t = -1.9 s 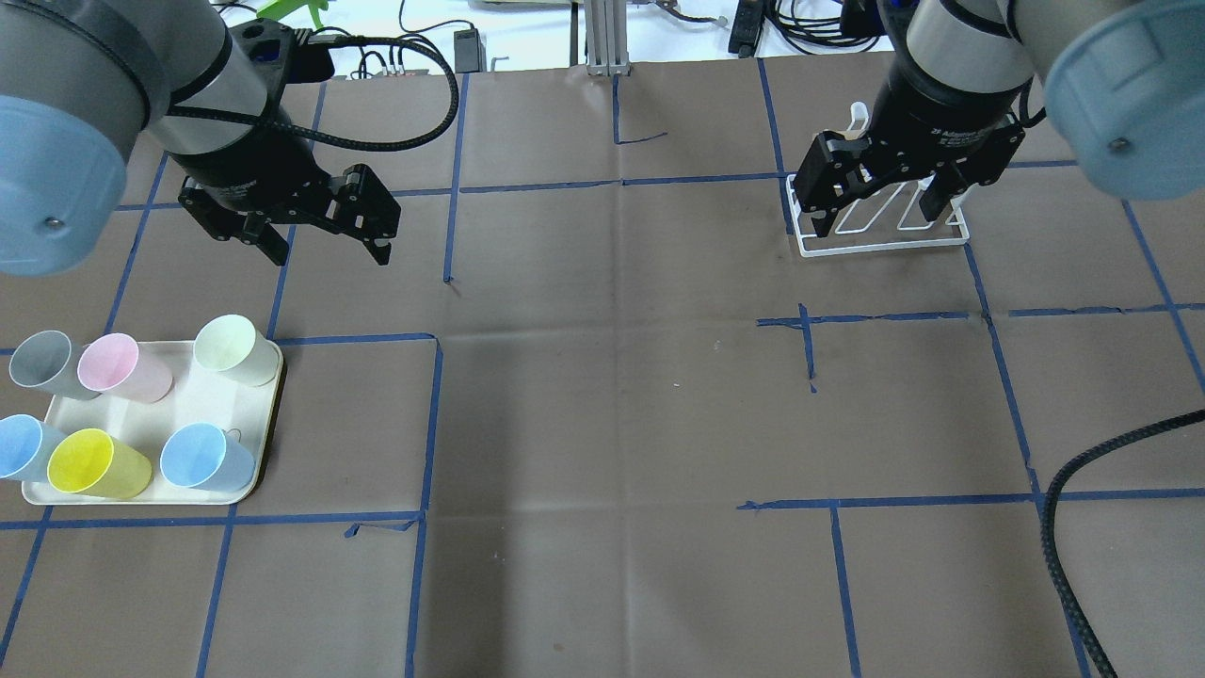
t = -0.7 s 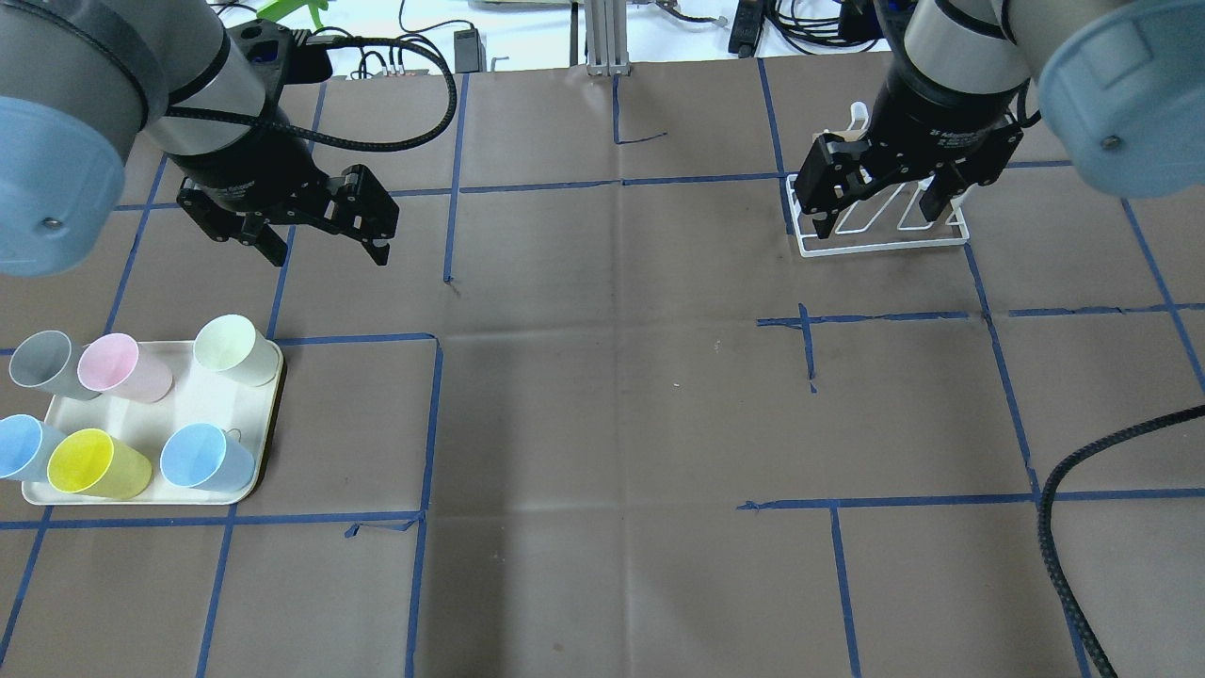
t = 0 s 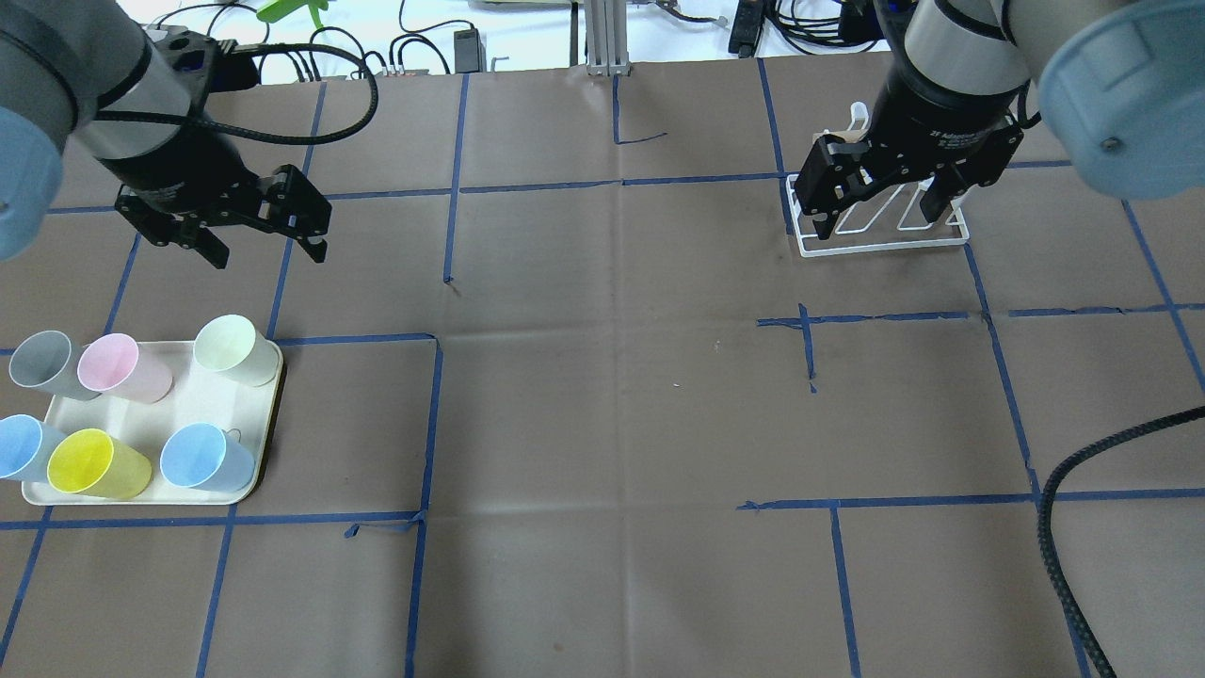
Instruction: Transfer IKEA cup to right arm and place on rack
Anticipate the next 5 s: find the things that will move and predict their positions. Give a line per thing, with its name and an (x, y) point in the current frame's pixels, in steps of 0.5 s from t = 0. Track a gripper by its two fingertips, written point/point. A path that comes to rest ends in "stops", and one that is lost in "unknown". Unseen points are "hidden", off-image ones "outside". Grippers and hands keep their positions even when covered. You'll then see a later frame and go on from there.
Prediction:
white cup: (237, 350) (237, 350) (237, 350) (237, 350) (237, 351) (237, 351) (237, 352) (214, 329) (189, 306) (175, 259) (193, 192)
robot's left gripper: (230, 261)/(321, 255) (142, 265)/(226, 261) (133, 285)/(211, 282) (177, 315)/(248, 313) (216, 347)/(281, 345) (227, 360)/(290, 358) (235, 362)/(279, 361) (249, 357)/(251, 357) (218, 313)/(221, 313) (186, 244)/(189, 244) (207, 189)/(211, 189)

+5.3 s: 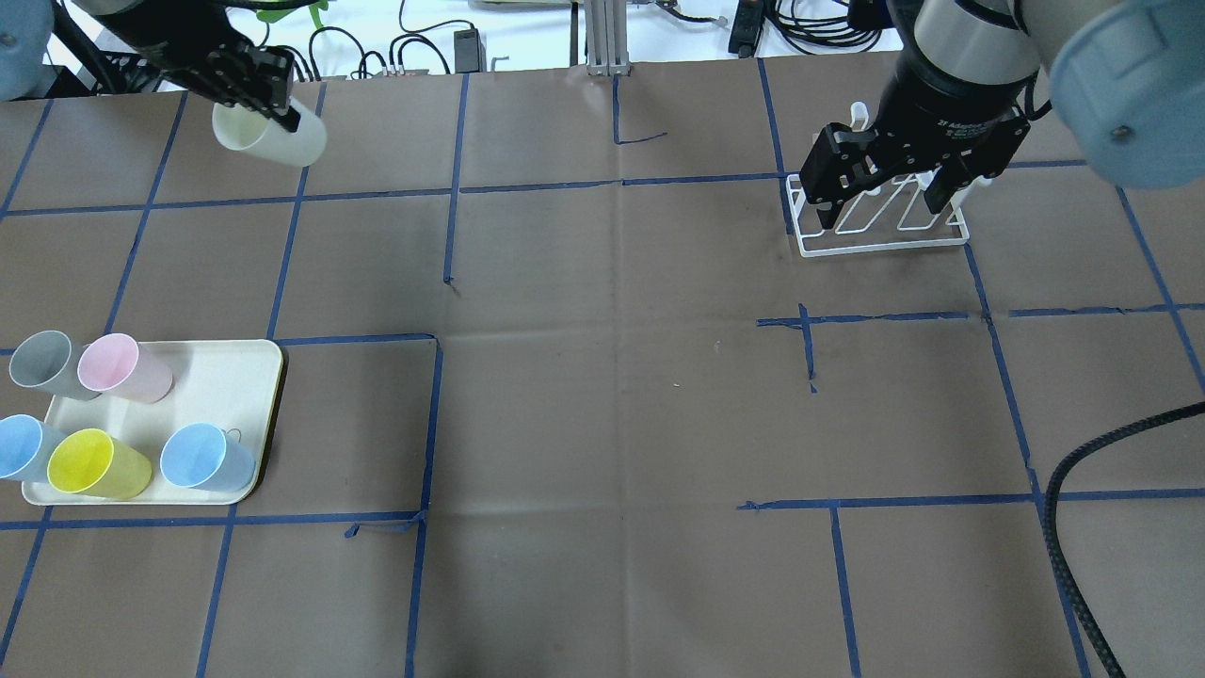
white cup: (269, 130) (413, 87) (523, 107) (581, 151) (586, 159) stops
robot's left gripper: (292, 125)/(294, 125) (437, 80)/(439, 81) (556, 141)/(559, 142) (600, 182)/(602, 184) stops
robot's right gripper: (827, 221)/(924, 208) (826, 220)/(924, 207) (819, 203)/(916, 192) (783, 131)/(874, 131) (764, 45)/(836, 92) outside/(799, 68) (732, 40)/(737, 131) (715, 65)/(706, 152) (714, 89)/(704, 173) (691, 117)/(686, 200) (669, 106)/(674, 188)

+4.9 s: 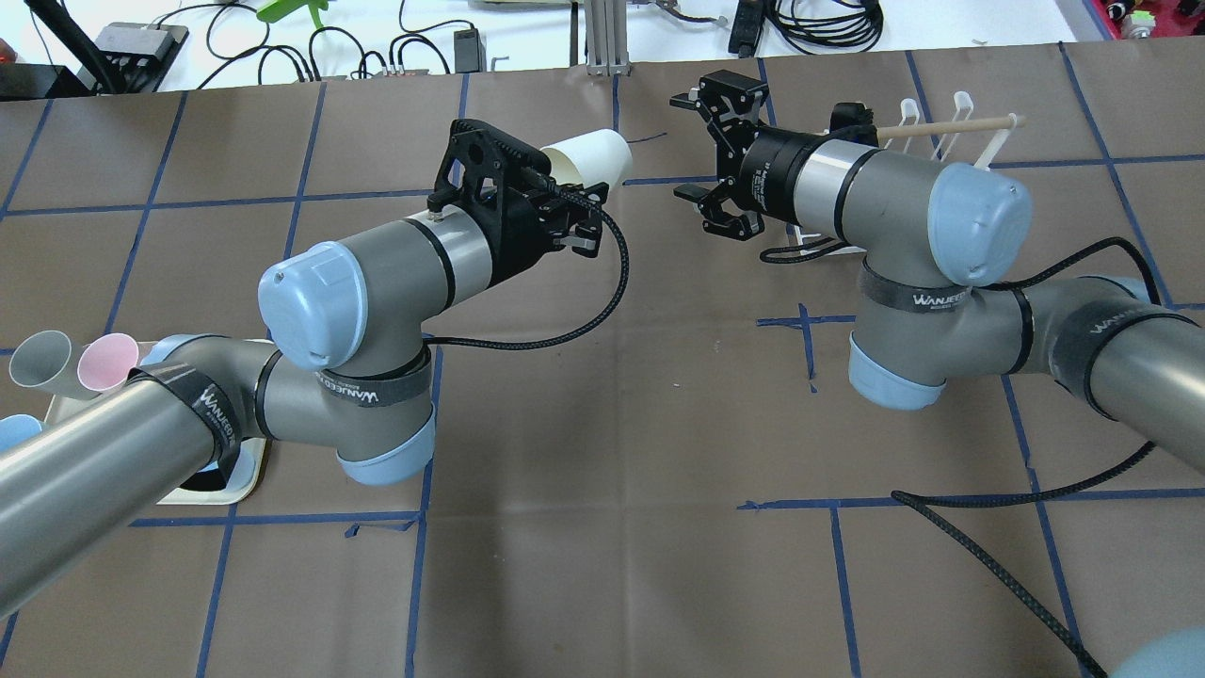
white cup: (586, 162) (586, 162) (586, 162) (586, 162) (588, 164) (589, 165) (584, 163) (585, 156) (643, 94) (715, 64) (786, 37)
robot's left gripper: (602, 189)/(605, 190) (602, 189)/(605, 191) (602, 189)/(605, 191) (602, 189)/(605, 190) (602, 189)/(605, 191) (602, 189)/(605, 190) (587, 181)/(617, 196) (539, 177)/(606, 205) (433, 197)/(505, 213) (347, 237)/(422, 234) (294, 217)/(376, 202)
robot's right gripper: (676, 105)/(679, 187) (633, 131)/(645, 209) (612, 129)/(626, 208) (595, 125)/(611, 203) (589, 128)/(605, 204) (584, 134)/(596, 192) (583, 131)/(596, 187) (587, 122)/(599, 178) (648, 50)/(660, 107) (717, 18)/(744, 62) outside/(852, 1)

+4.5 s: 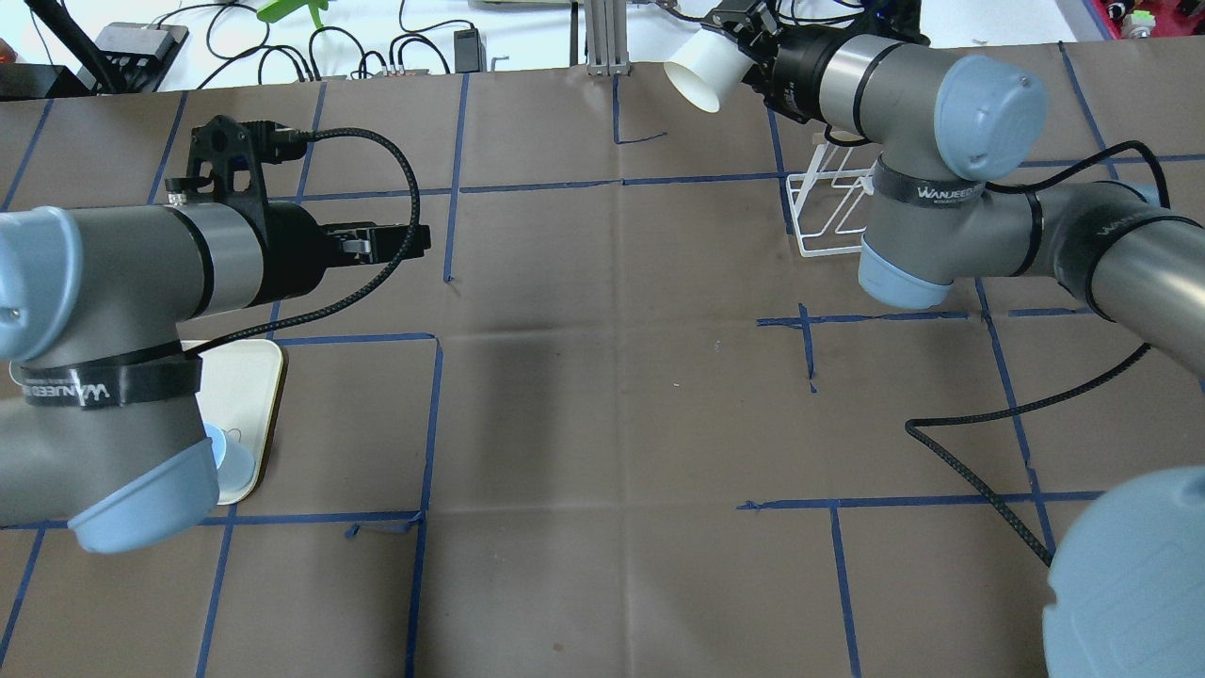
white cup: (710, 66) (780, 39) (850, 12) (885, 18) (891, 26) (883, 49) (875, 68) (850, 126) (844, 140) stops
robot's left gripper: (353, 236)/(427, 235) (298, 220)/(380, 205) (295, 178)/(389, 177) (295, 208)/(387, 210) (271, 209)/(365, 207) (271, 216)/(365, 214) (211, 297)/(300, 297) (147, 386)/(229, 381) (138, 429)/(215, 422) (174, 444)/(246, 438) (200, 462)/(268, 457)
robot's right gripper: (711, 20)/(737, 65) outside/(843, 6) outside (862, 6)/(917, 7) (857, 26)/(909, 26) (849, 46)/(901, 47) (843, 64)/(894, 65) (833, 69)/(901, 71) (835, 58)/(906, 60) (841, 27)/(917, 28) outside

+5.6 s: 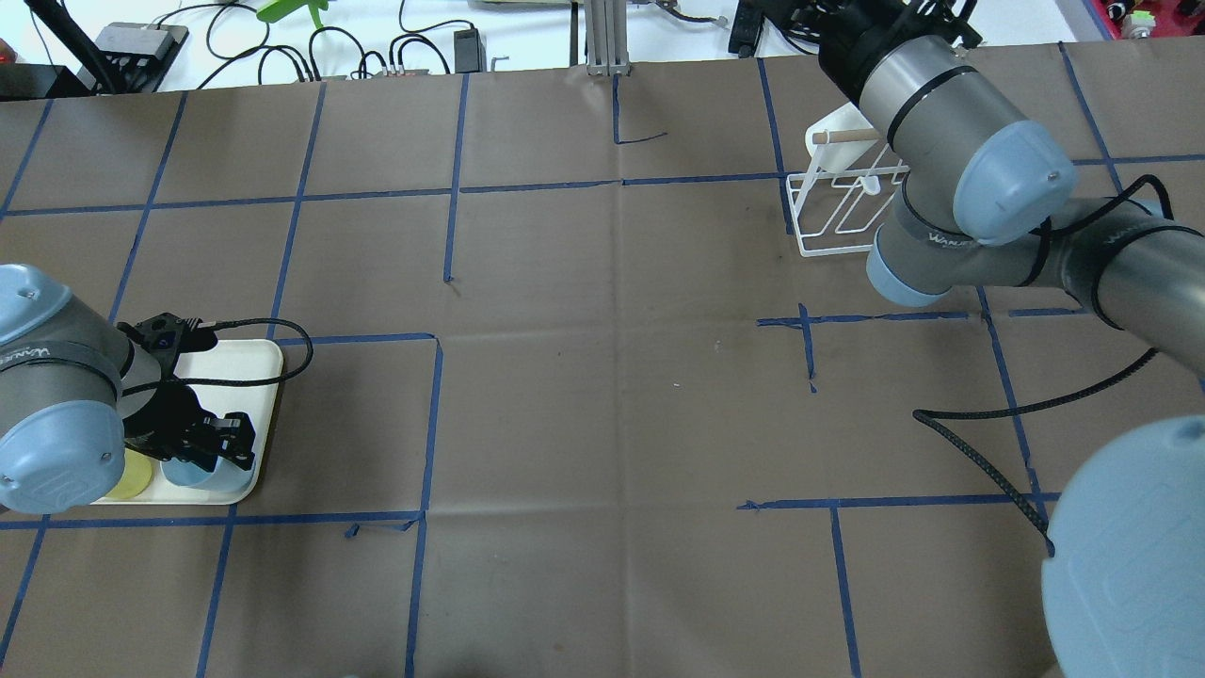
light blue cup: (205, 460) (171, 386) (136, 312) (118, 236) (254, 160) (389, 96) (471, 116) (544, 133) (574, 126) (589, 134) (589, 134)
robot's left gripper: (209, 464)/(253, 461) (208, 434)/(209, 434) (144, 320)/(146, 320) (146, 228)/(149, 228) (274, 140)/(275, 140) (412, 102)/(414, 102) (488, 132)/(490, 133) (557, 151)/(559, 153) (596, 153)/(598, 154) (607, 159)/(609, 160) (606, 158)/(608, 159)
robot's right gripper: outside outside outside outside/(741, 20) outside/(721, 69) (705, 48)/(712, 123) (703, 72)/(711, 147) (690, 80)/(699, 155) (676, 88)/(678, 166) (665, 92)/(663, 172) (640, 96)/(641, 176)

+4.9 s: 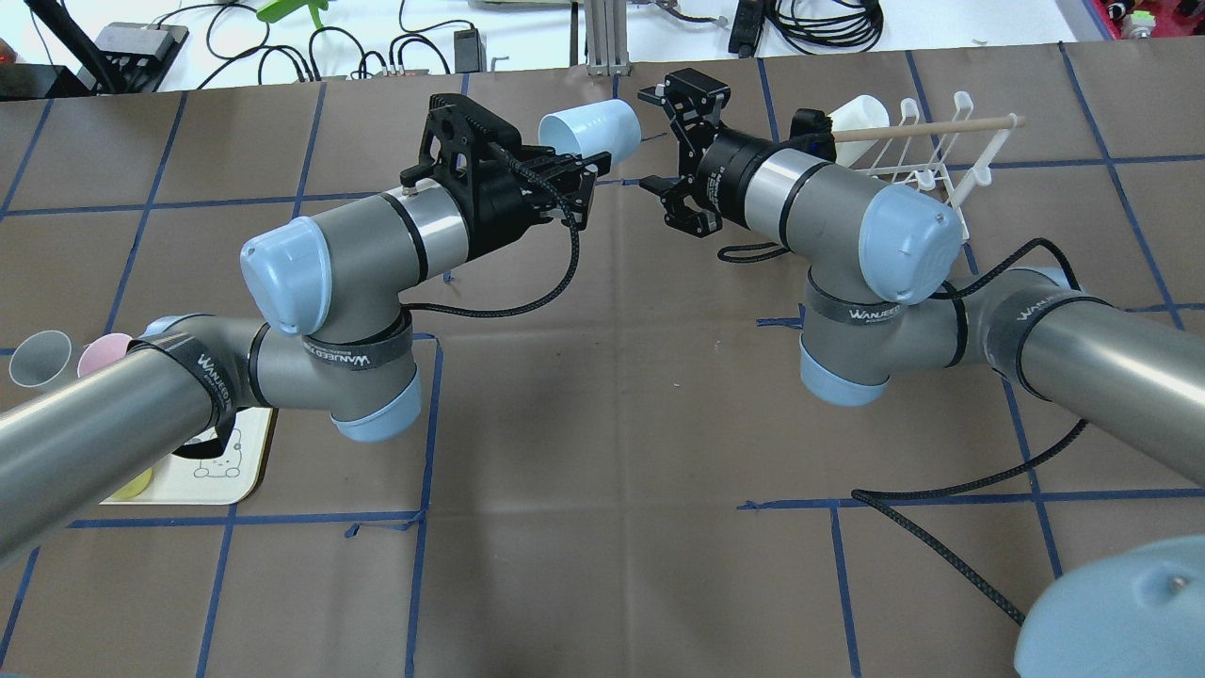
light blue cup: (589, 134) (589, 134) (589, 134) (589, 135) (589, 136) (587, 136) (586, 136) (586, 137) (619, 112) (688, 73) (777, 52)
robot's left gripper: (607, 158)/(609, 159) (605, 158)/(607, 159) (606, 158)/(608, 159) (608, 160)/(609, 161) (608, 160)/(610, 161) (607, 159)/(609, 160) (595, 149)/(609, 157) (531, 125)/(586, 154) (411, 116)/(474, 134) (350, 127)/(415, 127) (295, 128)/(368, 114)
robot's right gripper: (645, 96)/(646, 176) (626, 98)/(629, 178) (608, 98)/(613, 179) (598, 92)/(605, 172) (593, 93)/(600, 171) (591, 100)/(597, 160) (590, 98)/(595, 156) (590, 98)/(595, 156) (612, 73)/(616, 131) (685, 20)/(699, 71) outside/(804, 26)

